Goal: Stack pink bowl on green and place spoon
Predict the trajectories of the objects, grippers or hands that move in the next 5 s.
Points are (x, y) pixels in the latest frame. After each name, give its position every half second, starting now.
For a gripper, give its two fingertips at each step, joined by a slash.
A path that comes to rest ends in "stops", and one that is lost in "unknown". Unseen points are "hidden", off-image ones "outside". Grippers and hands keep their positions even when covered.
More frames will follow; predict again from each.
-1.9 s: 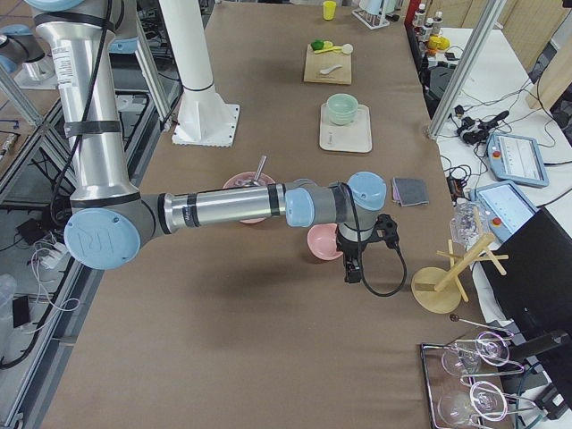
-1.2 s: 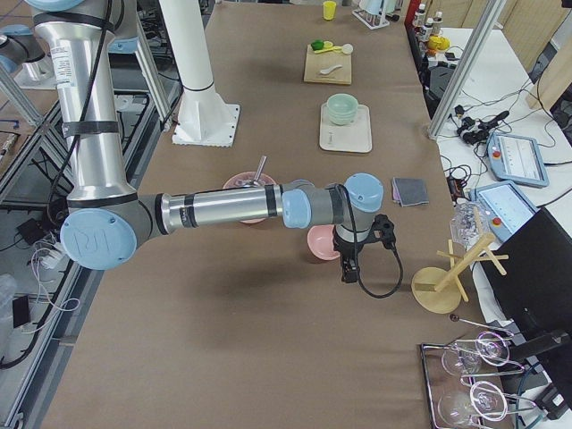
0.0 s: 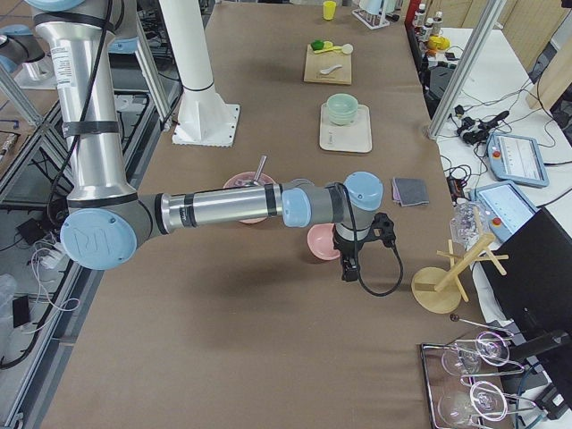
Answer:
small pink bowl: (325, 241) (325, 241) (325, 241) (325, 241) (325, 241) (325, 241) (329, 232) (343, 195) (348, 151) (344, 104) (342, 87)
robot's left gripper: outside outside outside outside outside outside outside (330, 5)/(330, 13) (337, 27)/(341, 35) (335, 42)/(342, 51) (332, 51)/(339, 61)
robot's right gripper: (337, 250)/(345, 278) (337, 247)/(345, 275) (335, 244)/(343, 272) (338, 243)/(343, 270) (333, 245)/(337, 267) (329, 250)/(332, 263) (329, 256)/(329, 257) (343, 223)/(343, 224) (352, 149)/(352, 150) (341, 107)/(340, 108) (337, 94)/(337, 95)

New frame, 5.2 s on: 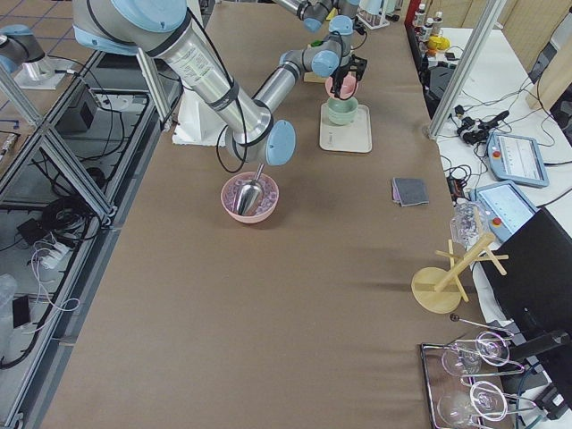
small pink bowl: (341, 86) (341, 91) (341, 96) (341, 102) stops
white spoon: hidden hidden hidden hidden (330, 70) (338, 72) (347, 78) (350, 97) stops
robot's left gripper: (332, 55)/(339, 64) (330, 60)/(337, 69) (327, 64)/(334, 71) (329, 68)/(331, 70) (332, 69)/(332, 69) (343, 71)/(344, 72) (348, 78)/(349, 78) (348, 88)/(351, 89) (343, 61)/(348, 67) (334, 26)/(331, 34) (326, 7)/(321, 15)
robot's right gripper: (337, 97)/(337, 98) (337, 103)/(337, 103) (338, 103)/(337, 104) (344, 96)/(341, 106) (348, 102)/(343, 121) (353, 139)/(350, 160) (349, 179)/(350, 201) (345, 192)/(347, 215) (347, 201)/(349, 224) (352, 231)/(358, 256) (349, 253)/(357, 280)

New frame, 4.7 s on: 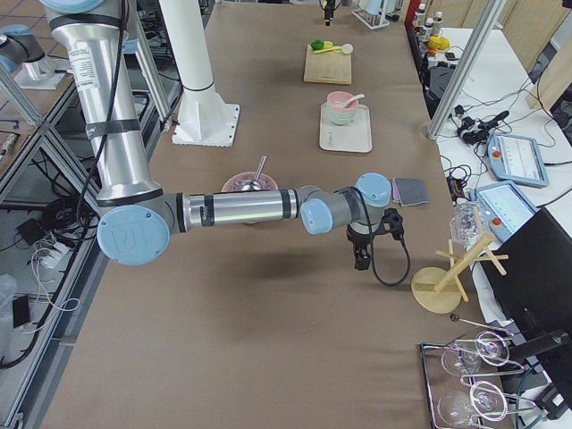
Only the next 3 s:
robot's left gripper: (330, 18)/(326, 26) (325, 4)/(321, 12) stops
robot's right gripper: (351, 241)/(358, 267) (349, 255)/(356, 282) (348, 256)/(356, 283) (336, 256)/(343, 283) stops

